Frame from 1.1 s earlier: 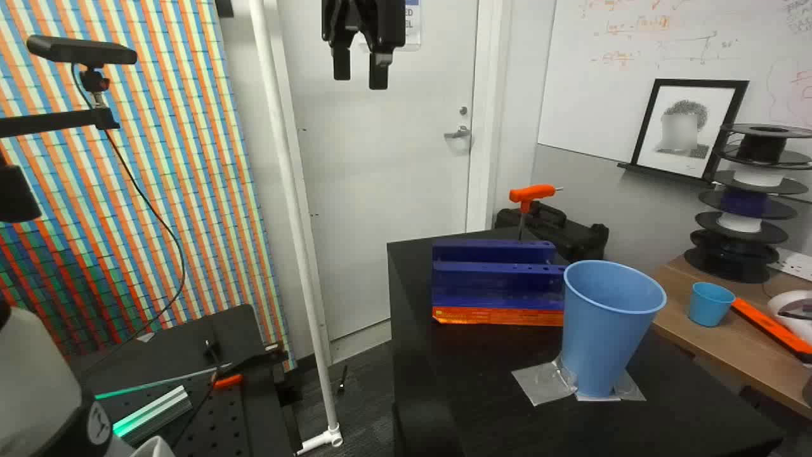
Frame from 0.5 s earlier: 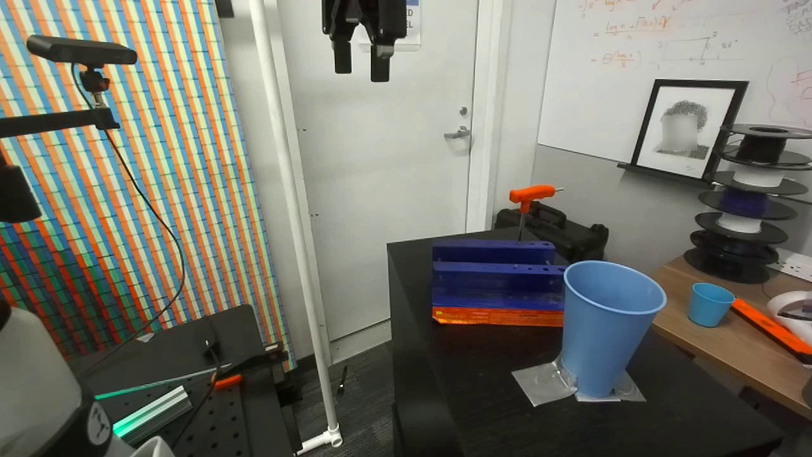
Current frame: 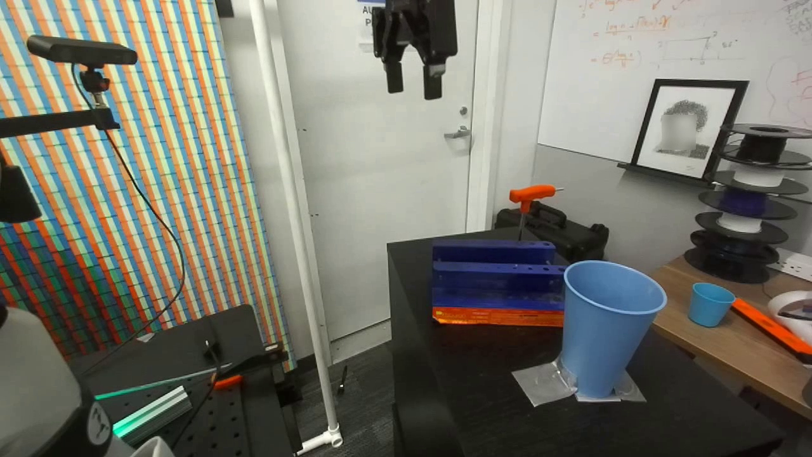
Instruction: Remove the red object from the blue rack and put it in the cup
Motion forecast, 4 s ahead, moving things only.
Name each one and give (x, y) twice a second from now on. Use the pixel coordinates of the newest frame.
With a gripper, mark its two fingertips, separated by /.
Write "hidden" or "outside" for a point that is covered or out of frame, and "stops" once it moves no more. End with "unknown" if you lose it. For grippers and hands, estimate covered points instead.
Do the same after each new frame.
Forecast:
red T-handle hex key: (524, 220) (524, 220) (524, 220) (522, 210) (519, 199) (521, 140) (552, 106) (590, 151) (626, 239)
gripper: (435, 101)/(399, 96) (508, 161)/(471, 149) (537, 192)/(500, 176) (528, 214)/(512, 206) (528, 200)/(520, 196) (523, 134)/(514, 132) (561, 92)/(550, 92) (601, 150)/(588, 147) (630, 221)/(612, 215)

